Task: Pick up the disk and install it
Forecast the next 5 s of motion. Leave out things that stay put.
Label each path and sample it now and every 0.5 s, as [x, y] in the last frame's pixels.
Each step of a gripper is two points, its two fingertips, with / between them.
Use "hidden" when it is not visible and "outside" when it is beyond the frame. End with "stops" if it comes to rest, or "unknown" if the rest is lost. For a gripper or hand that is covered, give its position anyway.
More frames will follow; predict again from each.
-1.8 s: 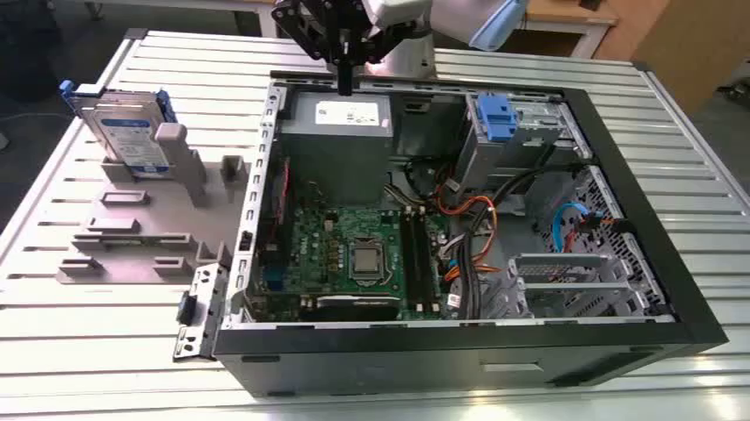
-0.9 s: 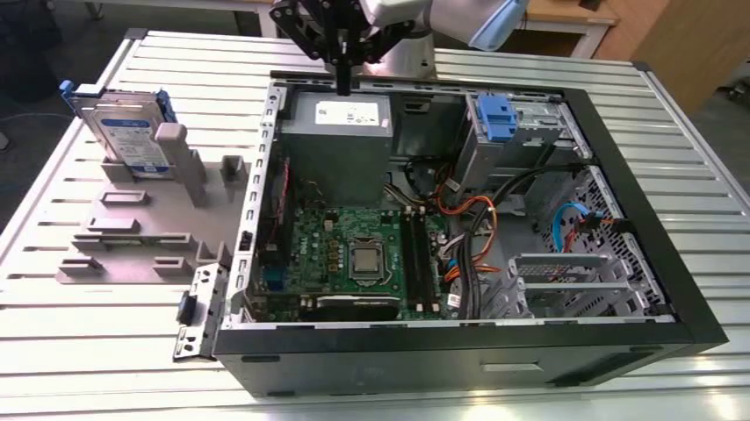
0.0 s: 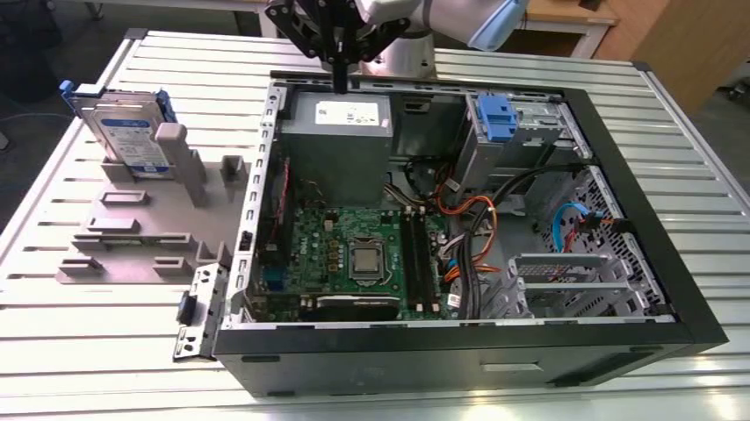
gripper: [342, 90]/[341, 90] [338, 89]/[338, 89] [334, 89]/[334, 89] [330, 89]/[330, 89] [326, 88]/[325, 88] [322, 88]/[321, 88] [318, 88]/[318, 88] [314, 88]/[313, 88] [310, 88]/[309, 88] [306, 88]/[305, 88] [302, 88]/[301, 88]

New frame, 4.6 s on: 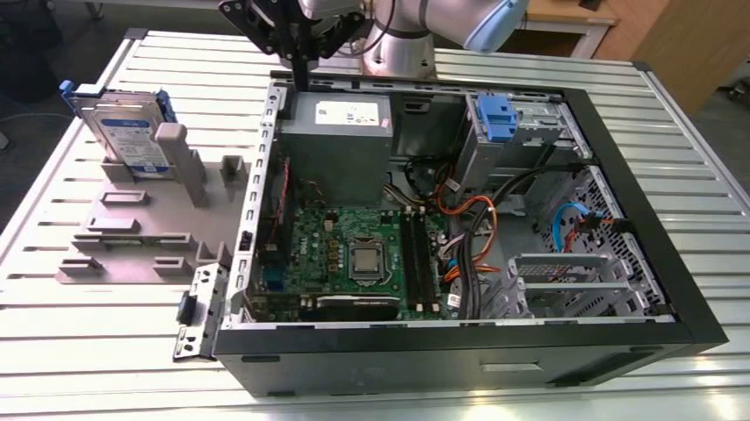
gripper: [305, 88]/[304, 88] [301, 88]/[301, 88] [297, 88]/[297, 87] [293, 87]/[293, 87] [289, 87]/[289, 87] [286, 87]/[285, 87] [282, 87]/[281, 87] [278, 87]/[278, 87] [275, 87]/[275, 87] stops

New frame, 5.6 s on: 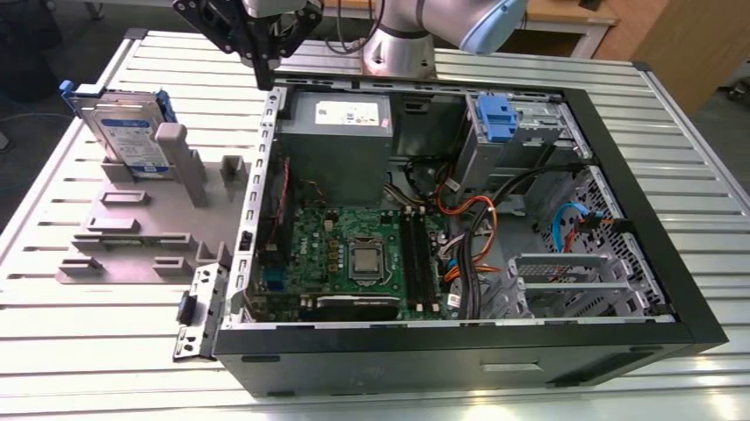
gripper: [269, 87]/[269, 87] [267, 87]/[266, 87] [265, 87]/[264, 87] [262, 87]/[261, 87] [259, 87]/[258, 87] [256, 87]/[255, 87] [253, 86]/[253, 86] [251, 86]/[251, 86] stops

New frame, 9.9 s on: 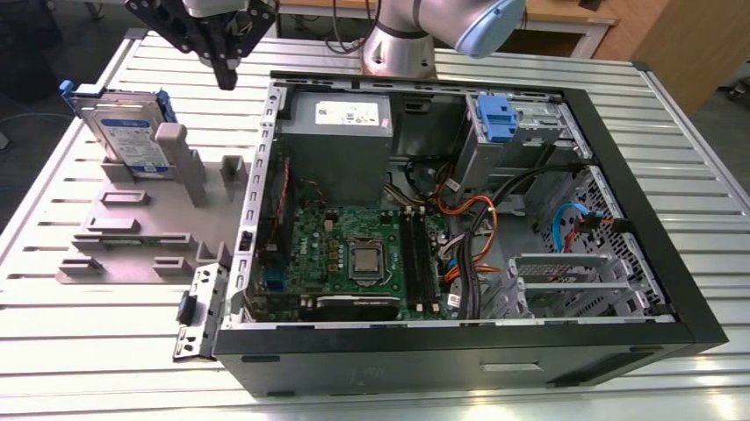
gripper: [231, 87]/[231, 87] [230, 87]/[230, 87] [230, 87]/[229, 87] [227, 87]/[227, 86] [225, 87]/[224, 86] [222, 87]/[222, 87] [220, 86]/[220, 86] [218, 86]/[217, 86] [216, 86]/[216, 86] [213, 85]/[213, 85] [211, 81]/[210, 81]

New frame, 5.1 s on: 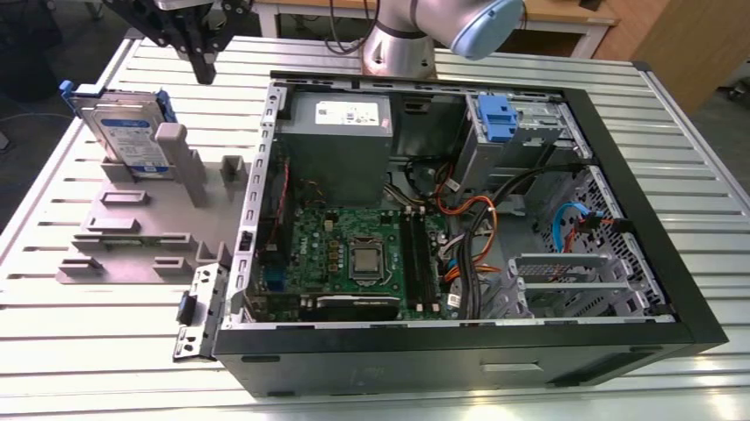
gripper: [210, 81]/[209, 80] [202, 77]/[202, 77] [194, 75]/[194, 75] [184, 75]/[184, 75] [175, 74]/[174, 74] [166, 74]/[165, 74] [162, 74]/[161, 74] stops

